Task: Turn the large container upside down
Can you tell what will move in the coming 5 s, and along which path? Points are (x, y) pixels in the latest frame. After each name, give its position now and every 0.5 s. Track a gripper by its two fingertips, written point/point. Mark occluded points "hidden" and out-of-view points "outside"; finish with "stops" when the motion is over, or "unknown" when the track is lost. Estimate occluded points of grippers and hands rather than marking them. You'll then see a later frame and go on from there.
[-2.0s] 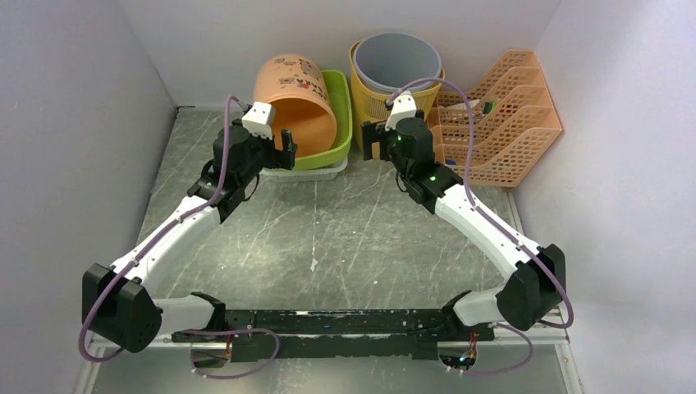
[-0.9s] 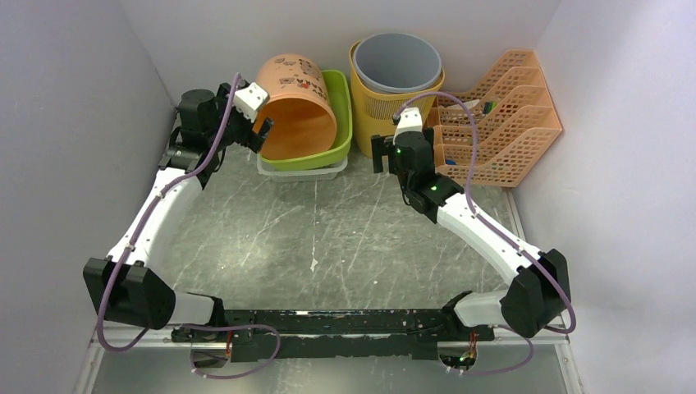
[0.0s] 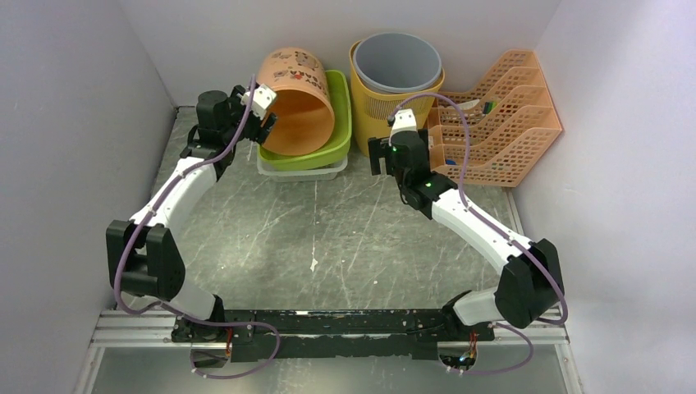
robot's left gripper: (255, 106)/(275, 123) (262, 113)/(263, 114) (257, 114)/(261, 117) (253, 117)/(278, 138) (260, 109)/(284, 128) (254, 109)/(280, 132) (263, 103)/(287, 124) (260, 101)/(285, 121) (254, 96)/(281, 117) (249, 83)/(274, 100) (259, 98)/(264, 101)

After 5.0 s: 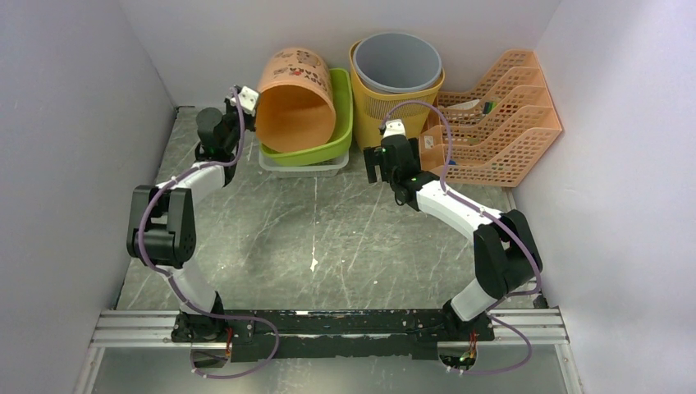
large orange bucket: (296, 100) (293, 99) (263, 49) (287, 137) (292, 184) (298, 200) (315, 200) (329, 195) stops
robot's left gripper: (259, 98)/(262, 99) (255, 86)/(255, 86) (206, 26)/(207, 26) (225, 119)/(225, 120) (242, 173)/(242, 173) (250, 190)/(250, 190) (273, 187)/(274, 187) (264, 155)/(294, 164) (217, 140)/(252, 139) (210, 150)/(242, 146) (208, 147)/(240, 143)
robot's right gripper: (374, 167)/(405, 161) (375, 167)/(406, 161) (379, 162)/(412, 158) (391, 155)/(426, 154) (410, 137)/(447, 140) (410, 137)/(448, 139) (408, 137)/(445, 139) (404, 142)/(441, 142) (350, 160)/(385, 146) (295, 221)/(317, 191) (299, 214)/(310, 199)

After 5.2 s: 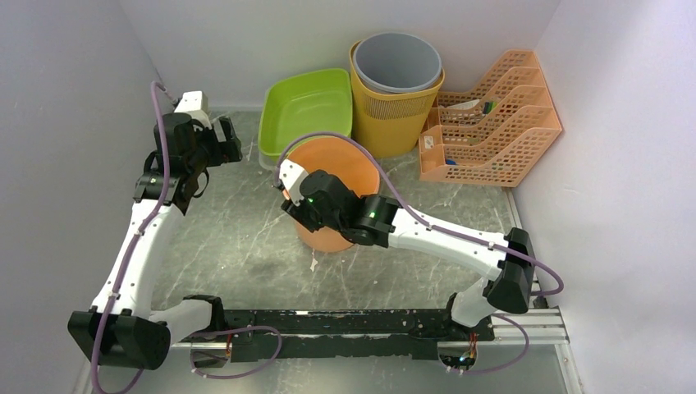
large orange bucket: (331, 194) (336, 190) (318, 198) (290, 208) (254, 224) (247, 226) (269, 227) (299, 230) (305, 231) (308, 229) (310, 226)
robot's left gripper: (206, 145)/(239, 142) (200, 146)/(234, 143) (173, 125)/(212, 121) (168, 126)/(209, 121) (165, 117)/(206, 114) (162, 116)/(204, 112) (160, 116)/(202, 113) (166, 122)/(207, 120) (169, 126)/(210, 123) (174, 130)/(213, 127) (178, 129)/(216, 127)
robot's right gripper: (298, 212)/(307, 199) (300, 212)/(302, 210) (282, 199)/(284, 197) (306, 203)/(306, 203) (288, 209)/(288, 209) (282, 202)/(282, 203) (326, 190)/(326, 191) (345, 217)/(346, 226) (356, 213)/(358, 226) (362, 184)/(361, 195) (361, 123)/(358, 125)

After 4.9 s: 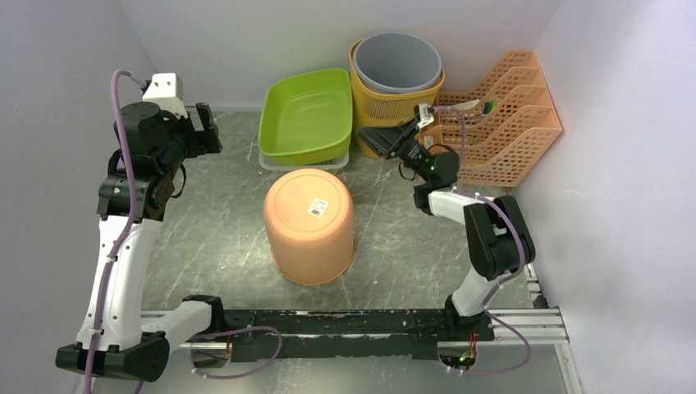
large orange bucket: (310, 226) (310, 226) (310, 226) (290, 224) (244, 218) (216, 214) (215, 214) (206, 204) (191, 188) (183, 182) (176, 177)
robot's left gripper: (177, 129)/(216, 127) (190, 129)/(227, 128) (201, 128)/(236, 128) (200, 120)/(235, 120) (200, 119)/(236, 121) (208, 123)/(242, 127) (200, 110)/(235, 112) (187, 105)/(226, 106) (195, 113)/(231, 115) (209, 157)/(241, 158) (194, 208)/(228, 200)
robot's right gripper: (362, 128)/(358, 131) (362, 151)/(378, 154) (372, 226)/(393, 226) (348, 245)/(368, 240) (280, 218)/(299, 213) (276, 204)/(295, 200) (266, 276)/(281, 262) (232, 270)/(247, 258) (209, 194)/(225, 187) (253, 177)/(271, 170) (295, 172)/(312, 167)

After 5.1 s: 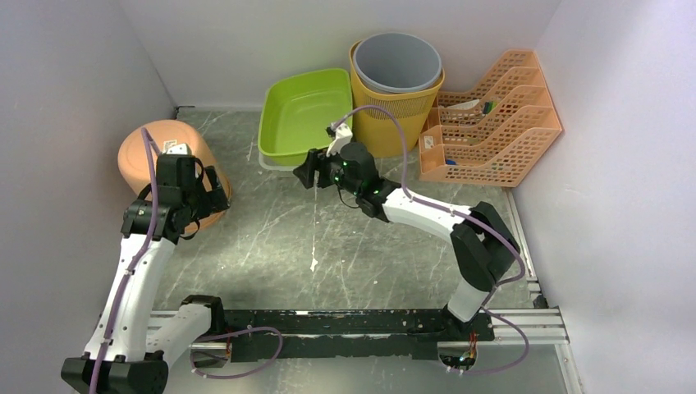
large orange bucket: (174, 175) (173, 173) (171, 161) (174, 128) (181, 110) stops
green plastic tub: (307, 118) (307, 118) (307, 118) (307, 118) (307, 118) (307, 118) (307, 118) (307, 118) (305, 116) (292, 119) (284, 102)
white perforated basket: (304, 134) (304, 134) (304, 134) (304, 134) (304, 134) (304, 134) (304, 134) (304, 134) (304, 134) (294, 139) (286, 141)
robot's left gripper: (188, 212)/(222, 200) (166, 215)/(197, 196) (161, 189)/(191, 173) (179, 149)/(209, 141) (188, 123)/(217, 119) (212, 113)/(243, 115) (299, 126)/(321, 147) (323, 129)/(336, 156) (329, 145)/(337, 163) (328, 151)/(329, 152) (323, 118)/(324, 119)
robot's right gripper: (295, 170)/(313, 164) (316, 160)/(333, 156) (325, 158)/(342, 155) (328, 159)/(346, 156) (332, 156)/(350, 153) (342, 152)/(361, 151) (398, 128)/(425, 136) (416, 135)/(440, 145) (414, 139)/(437, 149) (411, 141)/(434, 150) (411, 143)/(434, 153)

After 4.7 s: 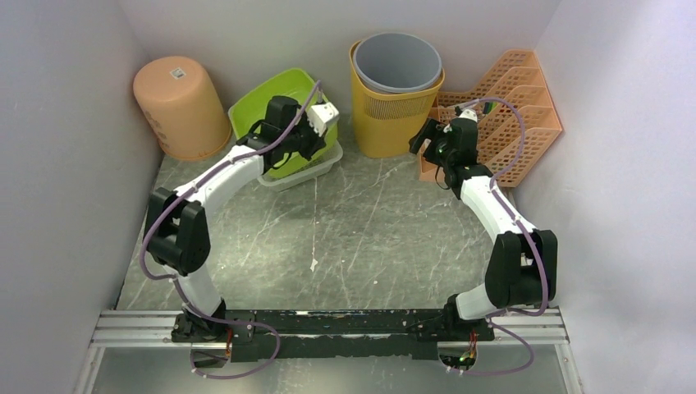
green plastic tub: (284, 121) (284, 89) (348, 161) (363, 210) (331, 207) (315, 203) (346, 206) (379, 217) (363, 218) (366, 213) (368, 213)
white perforated basket: (287, 141) (286, 141) (284, 138) (284, 137) (280, 133) (275, 131) stops
robot's left gripper: (325, 143)/(326, 144) (319, 114)/(321, 115) (355, 183)/(355, 184) (357, 213)/(357, 213) (322, 196)/(322, 196) (313, 194)/(313, 195) (341, 191)/(341, 192) (367, 196)/(366, 196) (324, 198)/(324, 198) (313, 202)/(313, 200) (296, 239)/(303, 235)
robot's right gripper: (411, 140)/(434, 150) (412, 142)/(435, 152) (418, 138)/(441, 148) (425, 139)/(449, 150) (430, 131)/(454, 142) (428, 131)/(453, 141) (428, 131)/(452, 142) (431, 126)/(456, 138) (431, 125)/(455, 137) (428, 126)/(452, 137) (425, 131)/(449, 141)

